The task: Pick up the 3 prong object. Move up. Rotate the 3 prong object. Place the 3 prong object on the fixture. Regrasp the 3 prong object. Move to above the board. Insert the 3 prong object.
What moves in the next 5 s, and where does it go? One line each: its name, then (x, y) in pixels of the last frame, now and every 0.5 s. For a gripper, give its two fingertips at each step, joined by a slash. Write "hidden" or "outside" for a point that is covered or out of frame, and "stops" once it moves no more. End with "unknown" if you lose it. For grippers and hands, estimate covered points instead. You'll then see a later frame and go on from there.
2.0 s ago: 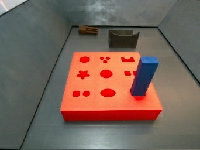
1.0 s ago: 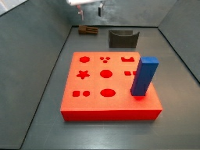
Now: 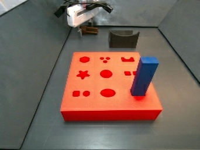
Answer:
brown three-prong object: (87, 30) (87, 30) (87, 31) (86, 29) (87, 22) (89, 17) stops
gripper: (91, 30)/(82, 36) (89, 31)/(85, 34) (88, 32)/(84, 35) (88, 31)/(84, 34) (88, 22)/(84, 25) (92, 18)/(87, 21) (93, 19)/(86, 21) (93, 19)/(85, 20) (93, 20)/(85, 20) stops

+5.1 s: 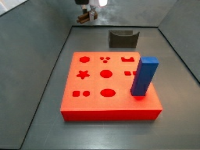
brown three-prong object: (88, 17) (87, 17) (87, 16) (87, 16) (88, 16) (88, 17) (89, 17) (89, 20) (89, 26) (89, 34) (89, 35)
gripper: (92, 21)/(87, 19) (91, 21)/(88, 18) (89, 21)/(89, 18) (88, 21)/(91, 18) (87, 21)/(92, 18) (86, 21)/(93, 19) (85, 20)/(93, 19) (85, 20)/(93, 20) (85, 29)/(93, 29) (83, 38)/(97, 37) (82, 31)/(98, 30)

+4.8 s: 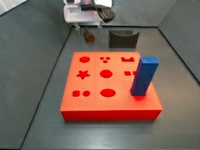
gripper: (82, 35)/(98, 34) (81, 24)/(98, 24) (80, 16)/(98, 14) (81, 19)/(97, 15) (83, 20)/(95, 14) (85, 20)/(92, 14) (88, 21)/(89, 14) (92, 20)/(86, 14) (95, 19)/(83, 15) (97, 18)/(81, 16) (98, 17)/(80, 17)

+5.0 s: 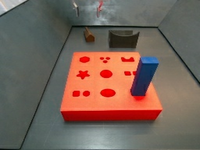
brown three-prong object: (89, 35) (89, 35) (89, 35) (89, 35) (88, 32) (88, 20) (87, 9) (87, 0) hidden hidden hidden
gripper: (98, 17)/(80, 17) (97, 20)/(80, 20) (97, 30)/(80, 31) (97, 38)/(81, 38) (93, 34)/(86, 34) (93, 26)/(86, 26) (93, 13)/(85, 14) (92, 0)/(84, 0) outside outside outside

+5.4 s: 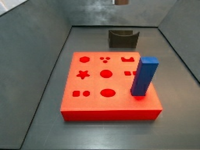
brown three-prong object: (121, 1) (126, 1) (126, 2) (125, 14) (125, 28) (124, 33) stops
gripper: (126, 4)/(116, 5) (133, 4)/(123, 5) (133, 4)/(123, 4) (130, 18)/(121, 18) (129, 34)/(120, 34) (135, 33)/(116, 32) (139, 18)/(118, 17) (142, 6)/(120, 4) (144, 2)/outside (143, 2)/outside (141, 0)/outside

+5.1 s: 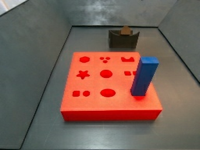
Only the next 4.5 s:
brown three-prong object: (124, 33) (124, 33) (124, 33) (124, 33) hidden hidden hidden (125, 23) (126, 14) (128, 1)
gripper: outside outside outside (136, 5)/(115, 4) (133, 21)/(114, 20) (131, 32)/(113, 32) (132, 34)/(114, 34) (128, 30)/(120, 30) (130, 17)/(121, 16) outside

